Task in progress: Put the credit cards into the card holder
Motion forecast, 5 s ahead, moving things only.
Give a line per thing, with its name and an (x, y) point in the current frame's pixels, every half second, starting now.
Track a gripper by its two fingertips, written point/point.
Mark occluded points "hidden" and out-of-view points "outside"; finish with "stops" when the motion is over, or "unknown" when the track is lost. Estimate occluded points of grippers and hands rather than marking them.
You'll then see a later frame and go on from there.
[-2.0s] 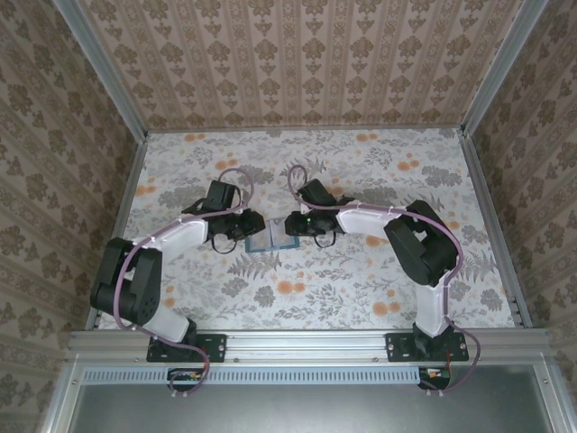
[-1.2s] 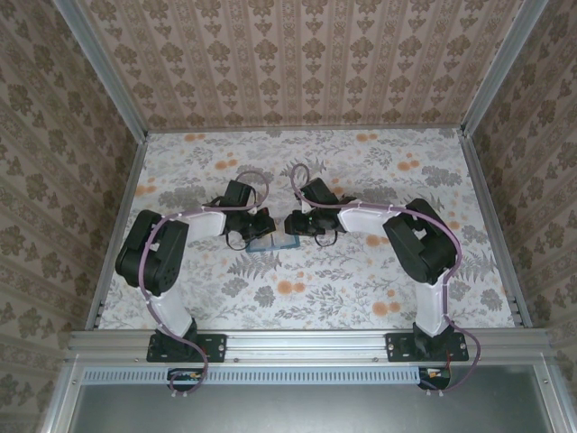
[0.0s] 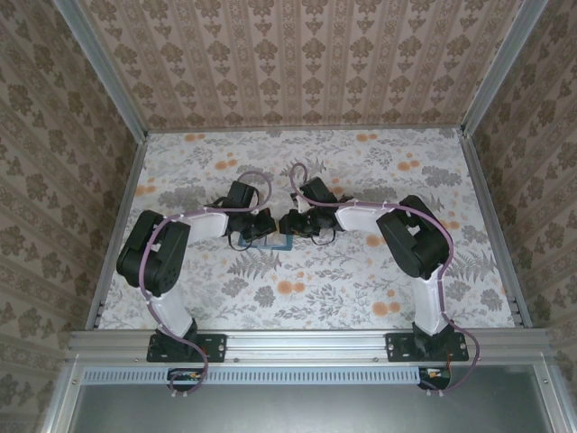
blue card holder wallet: (266, 234) (266, 234) (266, 234) (266, 234) (266, 234) (266, 234) (266, 234) (269, 234) (276, 234) stops
robot's left gripper: (275, 230)/(275, 230) (267, 227)/(270, 226) (265, 226)/(266, 226) (266, 229)/(266, 229) (266, 229)/(266, 229) (266, 229)/(266, 229) (266, 229)/(266, 229) (265, 229)/(266, 229) (249, 223)/(252, 223) (251, 228)/(253, 228) (252, 234)/(252, 234)

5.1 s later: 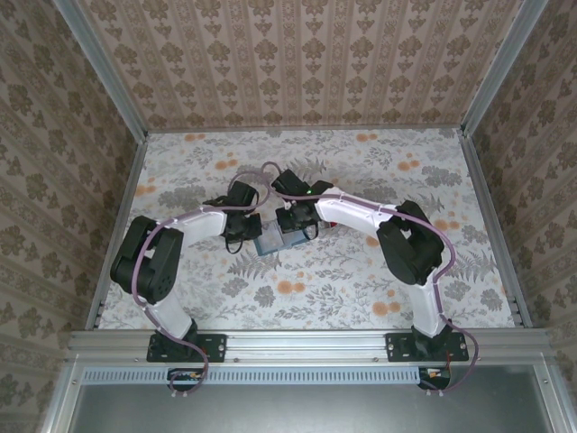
robot's left gripper: (252, 234)/(252, 234) (252, 234)/(252, 234) (233, 233)/(236, 232) (232, 227)/(235, 226) (254, 215)/(258, 214) (291, 205)/(295, 205) (302, 213)/(306, 212) (309, 216)/(313, 216) stops
robot's right gripper: (286, 226)/(289, 225) (277, 232)/(282, 230) (254, 240)/(267, 237) (255, 246)/(267, 243) (298, 216)/(311, 216) (341, 201)/(354, 205) (340, 204)/(353, 207) (338, 205)/(350, 208) stops

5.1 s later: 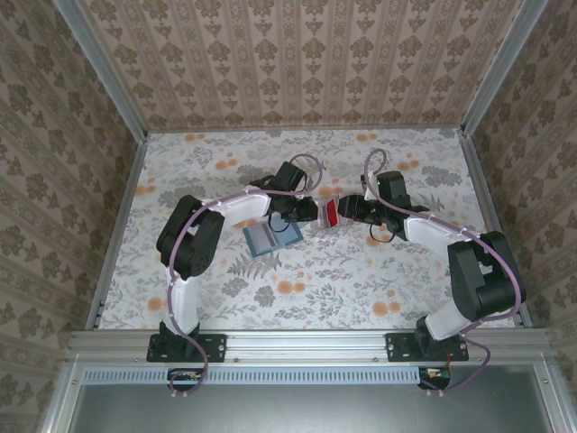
pale pink credit card: (340, 209) (340, 209) (340, 209) (340, 209) (340, 209) (340, 209) (343, 208) (347, 207) (353, 203) (356, 199) (347, 196)
robot's left gripper: (310, 217)/(315, 217) (311, 217)/(315, 217) (311, 217)/(315, 217) (311, 217)/(315, 217) (311, 217)/(315, 217) (310, 217)/(315, 217) (310, 217)/(315, 216) (310, 217)/(315, 217) (310, 217)/(314, 216) (306, 207)/(311, 206) (265, 203)/(271, 203)
robot's right gripper: (337, 207)/(347, 209) (336, 208)/(347, 210) (332, 209)/(344, 209) (332, 210)/(344, 211) (333, 210)/(344, 211) (337, 211)/(344, 211) (340, 210)/(344, 210) (348, 209)/(349, 209) (358, 203)/(358, 203) (362, 200)/(362, 200) (356, 194)/(356, 194)

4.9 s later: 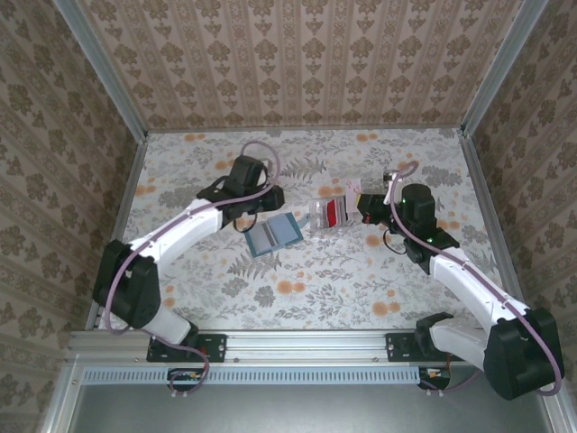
pale pink credit card: (353, 196) (323, 199) (294, 218) (287, 224) (280, 229) (278, 229) stops
robot's left gripper: (275, 198)/(281, 197) (235, 227)/(241, 224) (232, 236)/(238, 233) (239, 242)/(245, 239) (242, 244)/(247, 241) (243, 244)/(248, 242) (244, 244)/(249, 241) stops
robot's right gripper: (358, 197)/(358, 197) (329, 201)/(330, 201) (299, 217)/(300, 217) (286, 220)/(287, 220) (281, 225)/(282, 225) (282, 227)/(282, 227) (282, 226)/(283, 226) (282, 225)/(282, 225) (281, 225)/(282, 225) (286, 224)/(287, 224) (280, 224)/(281, 224)

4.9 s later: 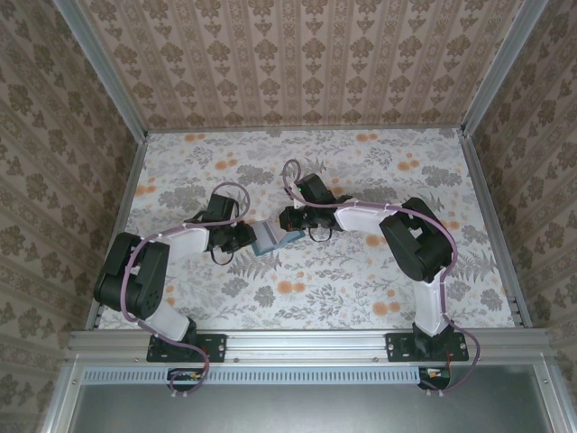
pale pink credit card: (276, 228) (274, 227) (278, 228) (276, 229) (272, 230) (269, 229) (261, 235) (259, 238) (260, 239) stops
robot's left gripper: (247, 241)/(253, 238) (247, 241)/(250, 239) (241, 239)/(243, 238) (241, 239)/(242, 238) (241, 239)/(242, 238) (241, 239)/(242, 238) (241, 239)/(243, 238) (241, 239)/(243, 238) (242, 239)/(243, 238) (239, 241)/(240, 240) (239, 207)/(243, 206)
robot's right gripper: (280, 224)/(281, 224) (278, 224)/(279, 224) (283, 227)/(284, 227) (278, 224)/(279, 224) (278, 228)/(279, 228) (272, 227)/(273, 227) (266, 234)/(267, 234) (266, 236)/(267, 236) (262, 237)/(263, 237) (263, 241)/(274, 241) (273, 246)/(282, 243)

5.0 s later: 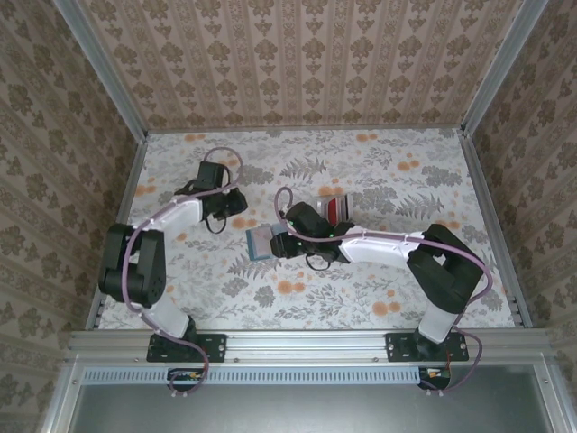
blue card holder wallet: (273, 241) (273, 241) (273, 241) (265, 234) (261, 231) (259, 235) stops
robot's left gripper: (240, 207)/(243, 206) (248, 210)/(252, 209) (245, 223)/(247, 222) (241, 240)/(244, 239) (255, 251)/(258, 250) (268, 259)/(271, 259) (257, 232)/(263, 231) (259, 220)/(269, 219) (275, 205)/(289, 203) (297, 195)/(311, 194) (305, 208)/(318, 207)
robot's right gripper: (273, 246)/(282, 244) (282, 272)/(288, 270) (288, 260)/(293, 259) (282, 233)/(288, 232) (266, 218)/(273, 217) (266, 217)/(273, 216) (273, 188)/(283, 185) (312, 210)/(323, 206) (350, 195)/(363, 195) (354, 198)/(367, 200) (354, 207)/(368, 210)

